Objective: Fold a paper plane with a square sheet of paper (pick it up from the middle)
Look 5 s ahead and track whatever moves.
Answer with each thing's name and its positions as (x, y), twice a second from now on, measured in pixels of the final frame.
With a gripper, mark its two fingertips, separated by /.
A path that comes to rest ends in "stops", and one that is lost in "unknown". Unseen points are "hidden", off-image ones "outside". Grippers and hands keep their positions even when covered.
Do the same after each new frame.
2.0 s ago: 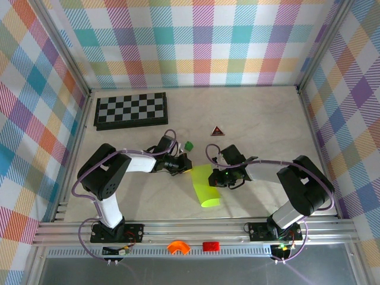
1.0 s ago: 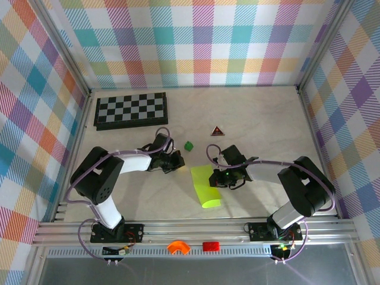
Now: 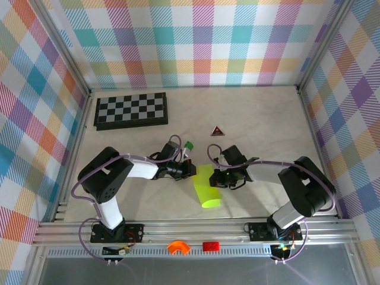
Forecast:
lime green paper sheet: (205, 185) (206, 185) (206, 185) (206, 186) (207, 186) (206, 186) (210, 182) (215, 176) stops
robot's left gripper: (196, 173)/(196, 173) (197, 173)/(197, 173) (197, 179)/(197, 179) (196, 180)/(196, 180) (193, 181)/(194, 181) (196, 184)/(197, 184) (200, 177)/(202, 177) (209, 172)/(211, 172) (211, 175)/(214, 174) (201, 182)/(203, 182) (213, 177)/(214, 176)
robot's right gripper: (211, 186)/(211, 186) (211, 186)/(211, 186) (211, 186)/(211, 186) (211, 186)/(211, 186) (211, 185)/(212, 185) (211, 186)/(212, 186) (214, 182)/(215, 182) (221, 175)/(221, 175) stops

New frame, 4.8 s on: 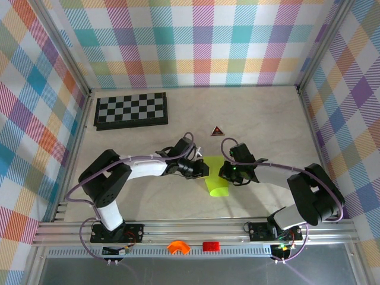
robot's left gripper: (208, 175)/(209, 175) (208, 183)/(209, 183) (207, 180)/(207, 180) (210, 184)/(210, 184) (202, 189)/(202, 189) (214, 180)/(214, 180) (208, 191)/(208, 191) (209, 186)/(209, 186) (210, 195)/(210, 195) (199, 200)/(200, 200) (209, 195)/(210, 195)

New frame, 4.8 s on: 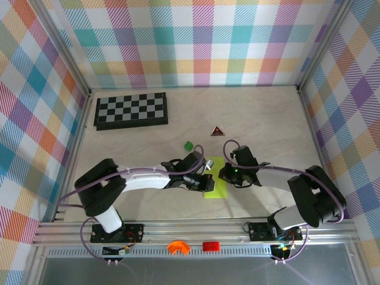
lime green paper sheet: (215, 178) (212, 178) (210, 178) (208, 179) (207, 179) (200, 181) (198, 181) (198, 181) (199, 181) (201, 183) (203, 183)
robot's left gripper: (214, 188)/(214, 188) (202, 198)/(202, 198) (188, 197)/(188, 197) (172, 179)/(172, 179) (174, 179)/(174, 179) (169, 174)/(170, 174) (184, 168)/(185, 167) (188, 171)/(189, 171) (192, 170)/(192, 170) (194, 168)/(195, 168) (190, 170)/(190, 170)
robot's right gripper: (220, 177)/(220, 177) (217, 179)/(217, 179) (214, 178)/(214, 178) (199, 174)/(199, 174) (214, 173)/(215, 173) (198, 173)/(199, 174) (213, 174)/(215, 175) (214, 183)/(216, 184) (210, 191)/(212, 191) (208, 189)/(210, 190) (216, 186)/(220, 187)

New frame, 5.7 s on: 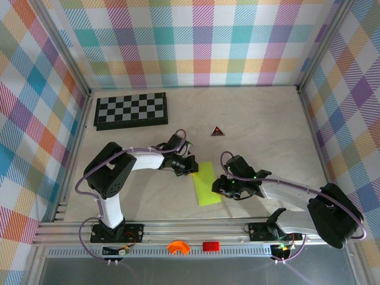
robot's left gripper: (198, 171)/(198, 171) (197, 167)/(198, 167) (197, 170)/(197, 170) (197, 170)/(197, 170) (197, 170)/(197, 170) (197, 169)/(197, 169) (195, 166)/(197, 166) (196, 169)/(200, 170) (207, 186)/(215, 196) (208, 185)/(216, 197) (208, 184)/(213, 191)
robot's right gripper: (213, 191)/(217, 192) (217, 194)/(224, 197) (215, 198)/(223, 202) (214, 195)/(219, 197) (211, 182)/(214, 184) (213, 180)/(214, 181) (215, 178)/(216, 178) stops

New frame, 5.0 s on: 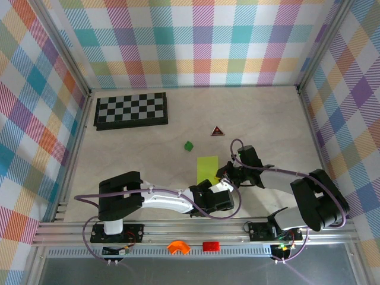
robot's left gripper: (208, 184)/(213, 191) (211, 187)/(211, 187) (212, 185)/(212, 185) (220, 185)/(220, 185) (217, 183)/(218, 183) (211, 184)/(211, 184) (210, 185)/(211, 185) (210, 185)/(211, 185) (212, 184)/(213, 184) (210, 185)/(212, 186) (209, 182)/(210, 182)
robot's right gripper: (216, 177)/(216, 177) (218, 176)/(220, 178) (228, 174)/(234, 179) (231, 175)/(238, 180) (228, 178)/(234, 181) (224, 183)/(226, 185) (217, 191)/(218, 191) (222, 192)/(223, 192) (217, 187)/(219, 188) stops

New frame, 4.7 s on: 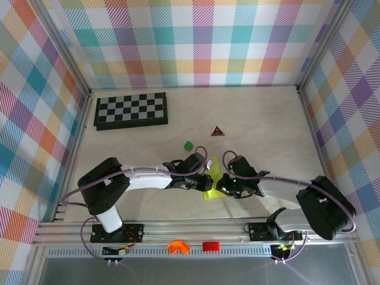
robot's right gripper: (217, 189)/(218, 190) (217, 189)/(218, 190) (217, 189)/(218, 190) (217, 189)/(218, 189) (217, 189)/(218, 189) (217, 189)/(219, 189) (218, 189)/(219, 189) (218, 189)/(219, 189) (218, 189)/(219, 190) (220, 185)/(222, 186) (220, 175)/(220, 175)

